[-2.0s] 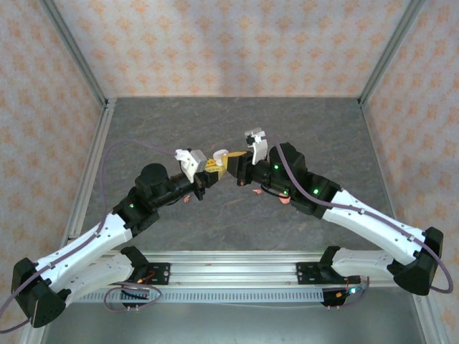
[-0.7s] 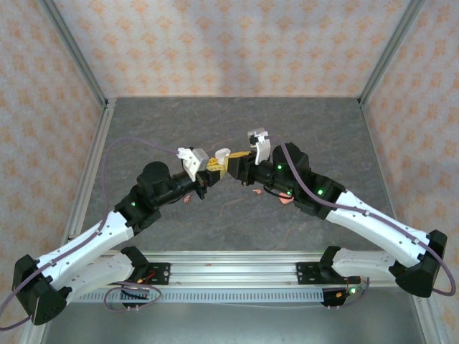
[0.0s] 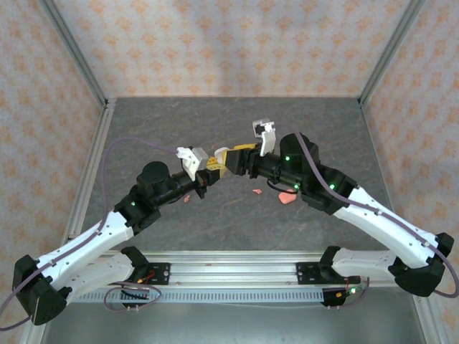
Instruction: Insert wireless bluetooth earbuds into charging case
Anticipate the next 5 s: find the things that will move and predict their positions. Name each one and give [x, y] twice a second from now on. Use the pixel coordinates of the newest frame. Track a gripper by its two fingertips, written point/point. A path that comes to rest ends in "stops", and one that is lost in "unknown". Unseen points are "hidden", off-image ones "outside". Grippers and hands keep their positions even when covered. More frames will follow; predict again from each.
white charging case: [222, 156] [220, 155] [218, 155] [215, 157] [214, 159] [215, 159] hidden hidden hidden hidden [222, 167]
white earbud: hidden [224, 154] hidden hidden hidden hidden hidden hidden hidden hidden [226, 168]
robot's left gripper: [223, 161]/[224, 162] [219, 160]/[220, 161] [218, 160]/[220, 162] [213, 162]/[214, 163] [214, 163]/[215, 164] [216, 164]/[217, 166] [220, 170]/[221, 171] stops
robot's right gripper: [222, 156]/[234, 149] [229, 152]/[237, 151] [221, 160]/[232, 158] [216, 158]/[227, 156] [214, 161]/[222, 160] [218, 162]/[221, 161] [222, 167]/[224, 166] [213, 172]/[223, 166] [211, 172]/[223, 164] [212, 170]/[226, 162] [241, 150]/[255, 146]

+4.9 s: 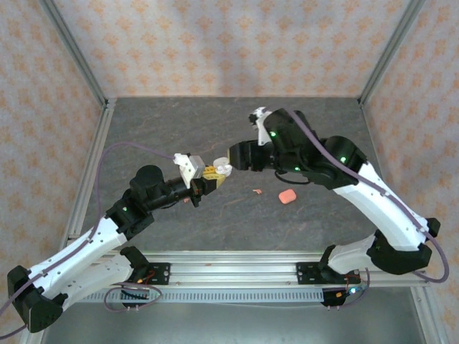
white earbud: hidden [251, 159] [251, 159] [251, 159] [251, 159] [253, 166] [256, 176] [259, 186] [259, 187] hidden hidden
robot's right gripper: [230, 156]/[244, 151] [260, 149]/[273, 151] [250, 154]/[261, 157] [247, 153]/[257, 155] [248, 158]/[257, 160] [251, 159]/[257, 161] [254, 164]/[258, 165] [257, 187]/[262, 188] [257, 188]/[261, 189] [262, 161]/[266, 162] [259, 144]/[263, 144]

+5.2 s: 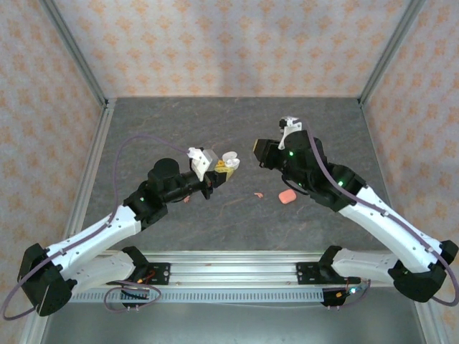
robot's right gripper: [256, 144]/[260, 143] [244, 150]/[248, 148] [239, 152]/[243, 151] [237, 153]/[241, 152] [236, 156]/[240, 154] [235, 161]/[239, 159] [233, 162]/[239, 159] [232, 163]/[241, 159] [234, 155]/[245, 151] [234, 148]/[244, 148] [223, 149]/[230, 150]

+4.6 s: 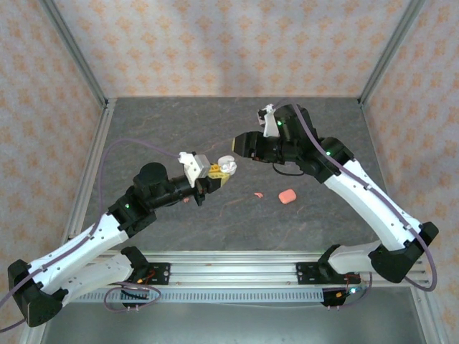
white charging case: [227, 166] [229, 167] [230, 169] [231, 172] [231, 171] [227, 158] [220, 153] [220, 158] hidden [211, 161] [211, 161]
robot's left gripper: [225, 170]/[227, 171] [227, 172]/[228, 174] [227, 173]/[228, 174] [228, 173]/[229, 175] [229, 172]/[230, 173] [225, 160]/[226, 161] [220, 154]/[221, 154] [221, 159]/[222, 159] [208, 162]/[217, 162] [199, 159]/[211, 160] [195, 167]/[207, 167]
robot's right gripper: [232, 148]/[242, 148] [222, 151]/[228, 151] [222, 157]/[227, 157] [231, 162]/[236, 161] [236, 164]/[242, 164] [252, 162]/[262, 163] [283, 179]/[298, 182] [282, 193]/[300, 190] [279, 196]/[297, 192] [277, 198]/[297, 194] [277, 200]/[294, 196]

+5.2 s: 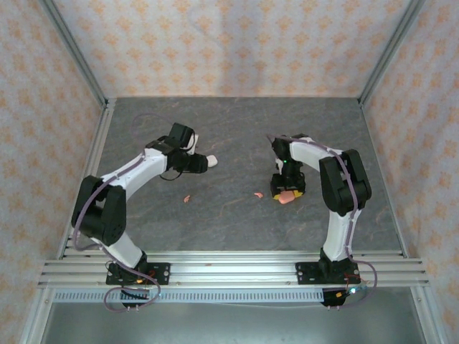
pink charging case: [286, 197] [283, 194] [271, 182] [259, 169] [258, 168] [259, 167] [245, 158] [222, 143] [221, 140] [222, 137] [222, 135]
robot's left gripper: [194, 165]/[205, 165] [190, 162]/[201, 163] [211, 168]/[223, 174] [239, 172]/[250, 181] [251, 162]/[261, 169] [258, 162]/[261, 164] [248, 155]/[251, 157] [216, 141]/[218, 141] [219, 136]/[220, 136] [221, 133]/[222, 133] [222, 132]/[223, 132]
robot's right gripper: [278, 200]/[293, 197] [276, 195]/[289, 196] [266, 173]/[278, 177] [252, 163]/[262, 169] [253, 162]/[262, 169] [254, 163]/[263, 169] [256, 153]/[267, 162] [247, 142]/[255, 147] [234, 135]/[239, 139] [227, 132]/[231, 135] [224, 132]/[226, 135]

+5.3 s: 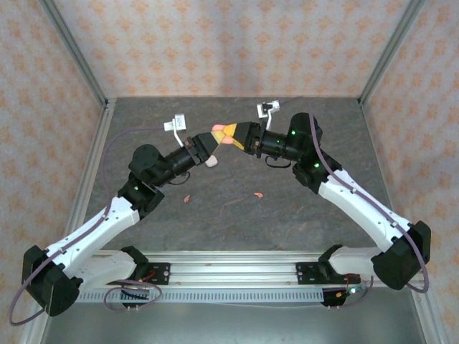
pink charging case: [223, 134] [224, 140] [226, 140] [225, 145] [226, 146] [222, 155] [218, 163] [215, 167] [202, 173] [185, 179] [179, 181]
robot's left gripper: [222, 133]/[223, 132] [208, 144]/[214, 144] [208, 147]/[213, 151] [218, 147]/[223, 152] [222, 146]/[223, 148] [216, 155]/[216, 156] [212, 165]/[213, 166] [211, 172]/[212, 173] [196, 178]/[197, 179] [180, 186]/[181, 187] [176, 189]/[177, 190]
robot's right gripper: [225, 134]/[226, 136] [226, 140]/[227, 141] [229, 139]/[230, 139] [227, 146]/[228, 145] [228, 147]/[228, 146] [226, 155]/[226, 152] [226, 156]/[229, 152] [229, 154]/[236, 151] [232, 158]/[243, 159] [191, 184]/[200, 181] [179, 201]/[187, 195]

